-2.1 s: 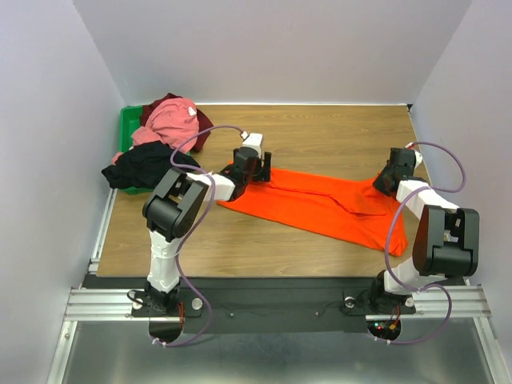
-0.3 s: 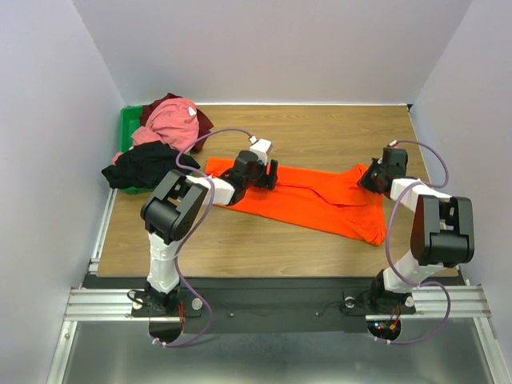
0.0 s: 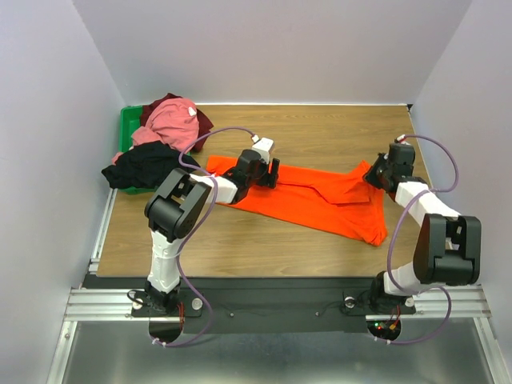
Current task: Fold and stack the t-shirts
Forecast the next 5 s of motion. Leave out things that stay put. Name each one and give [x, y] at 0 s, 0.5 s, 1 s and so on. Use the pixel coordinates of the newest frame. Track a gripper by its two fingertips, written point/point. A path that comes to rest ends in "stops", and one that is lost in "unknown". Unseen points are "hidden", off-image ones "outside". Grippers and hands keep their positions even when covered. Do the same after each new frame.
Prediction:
robot's right gripper: [365, 176]/[365, 176] [372, 180]/[373, 181] [347, 188]/[359, 193] [328, 192]/[338, 194] [336, 187]/[339, 187] [329, 190]/[338, 191] [333, 197]/[334, 197] [337, 193]/[337, 193] [329, 198]/[344, 201] [340, 173]/[358, 177] [355, 178]/[370, 183]

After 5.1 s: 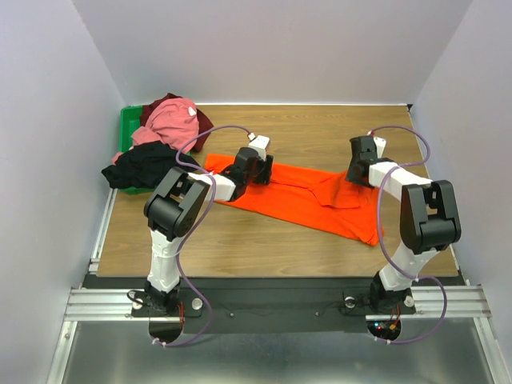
robot's left gripper: [257, 168]/[271, 172] [260, 168]/[267, 170] [259, 168]/[264, 169] [257, 169]/[262, 170] [260, 165]/[265, 167] [261, 165]/[266, 166] [254, 161]/[259, 162] [254, 161]/[258, 162] [254, 161]/[259, 162] [254, 150]/[262, 152] [252, 169]/[260, 170]
robot's right gripper: [356, 179]/[369, 183] [370, 187]/[370, 187] [377, 184]/[379, 185] [364, 163]/[377, 170] [355, 160]/[367, 167] [357, 166]/[361, 168] [367, 170]/[367, 170] [371, 169]/[372, 170] [373, 164]/[383, 172] [341, 171]/[354, 177] [336, 172]/[349, 178]

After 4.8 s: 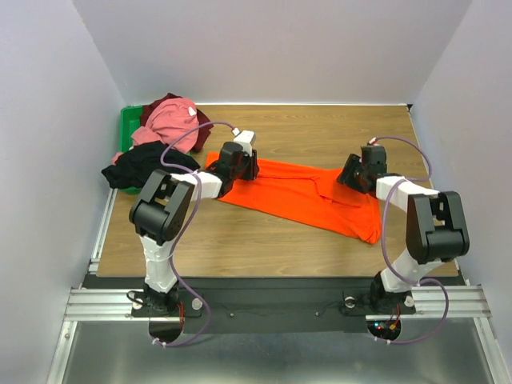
orange t-shirt: [298, 193] [299, 183] [308, 179] [308, 181] [308, 180] [308, 178] [301, 166] [295, 174] [291, 178] stops
robot's left gripper: [252, 167]/[260, 168] [252, 169]/[260, 171] [263, 181]/[270, 183] [239, 176]/[251, 178] [235, 187]/[247, 188] [239, 185]/[250, 186] [255, 187]/[266, 190] [250, 199]/[263, 204] [237, 198]/[254, 201] [240, 206]/[256, 209] [243, 221]/[259, 224]
robot's right gripper: [338, 178]/[351, 185] [334, 158]/[347, 164] [328, 145]/[342, 149] [337, 132]/[355, 138] [334, 159]/[352, 165] [328, 159]/[345, 165] [315, 139]/[333, 144] [301, 151]/[320, 153] [311, 148]/[331, 151] [313, 160]/[333, 164] [304, 148]/[323, 150]

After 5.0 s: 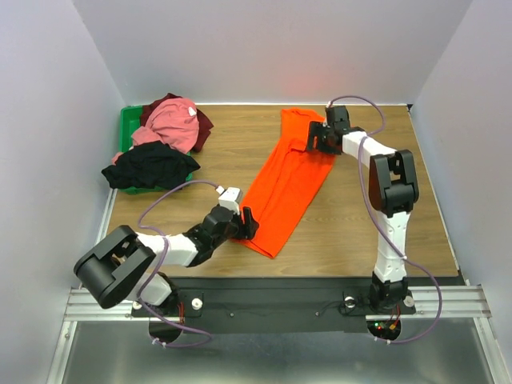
orange t-shirt: [293, 178] [282, 172] stops
robot's left gripper: [242, 220]/[259, 223] [245, 222]/[262, 226] [238, 209]/[256, 213] [223, 220]/[243, 220] [229, 227]/[247, 227] [237, 233]/[253, 233] [248, 233]/[262, 235] [231, 240]/[247, 239] [235, 237]/[249, 236] [240, 241]/[247, 240] [247, 241]/[248, 241]
robot's right gripper: [305, 149]/[324, 151] [283, 141]/[300, 140] [284, 153]/[304, 150] [293, 193]/[314, 191] [297, 212]/[318, 209] [303, 211]/[325, 208] [305, 210]/[328, 207] [302, 217]/[324, 214] [298, 227]/[319, 223] [287, 241]/[307, 235] [281, 243]/[297, 238]

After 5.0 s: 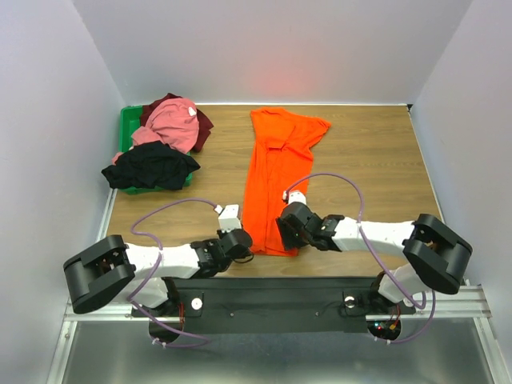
orange t-shirt: [282, 176] [283, 182] [284, 184] [286, 189] [286, 175] [285, 171] [285, 168] [285, 166] stops
robot's left gripper: [247, 241]/[248, 241] [252, 248]/[253, 248] [255, 252]/[255, 252] [260, 251]/[261, 251] [254, 226]/[255, 226] [261, 194]/[262, 194] [268, 171]/[269, 172] [265, 168]/[266, 168] [245, 151]/[267, 153] [241, 180]/[261, 182] [241, 185]/[260, 187]
robot's right gripper: [281, 243]/[297, 238] [292, 248]/[300, 246] [298, 256]/[299, 256] [291, 261]/[291, 261] [287, 228]/[287, 228] [303, 197]/[303, 197] [304, 178]/[304, 178] [306, 169]/[306, 169] [303, 156]/[326, 156] [305, 195]/[327, 194] [306, 202]/[325, 203]

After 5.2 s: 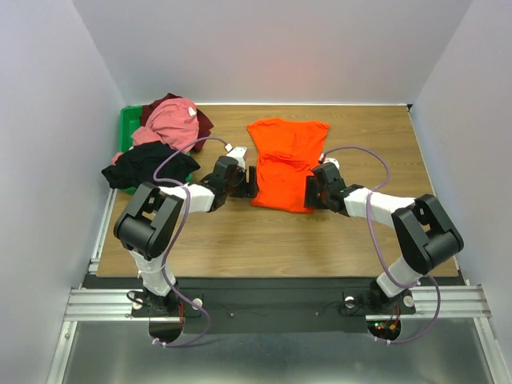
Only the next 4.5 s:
orange t-shirt: [286, 164] [287, 164] [286, 164] [286, 164] [286, 165] [292, 169] [291, 178] [288, 188] [285, 184] [282, 174]
robot's left gripper: [241, 186]/[259, 188] [240, 193]/[259, 196] [239, 197]/[258, 199] [243, 198]/[257, 200] [251, 200]/[254, 201] [253, 201]/[253, 201] [255, 208]/[255, 208] [255, 210]/[255, 210] [259, 198]/[259, 198] [259, 177]/[259, 177]
robot's right gripper: [306, 201]/[321, 202] [308, 202]/[312, 202] [305, 204]/[308, 204] [305, 204]/[307, 204] [305, 204]/[307, 204] [309, 209]/[309, 209] [309, 215]/[309, 215] [310, 218]/[310, 218] [307, 193]/[307, 193] [309, 172]/[309, 172]

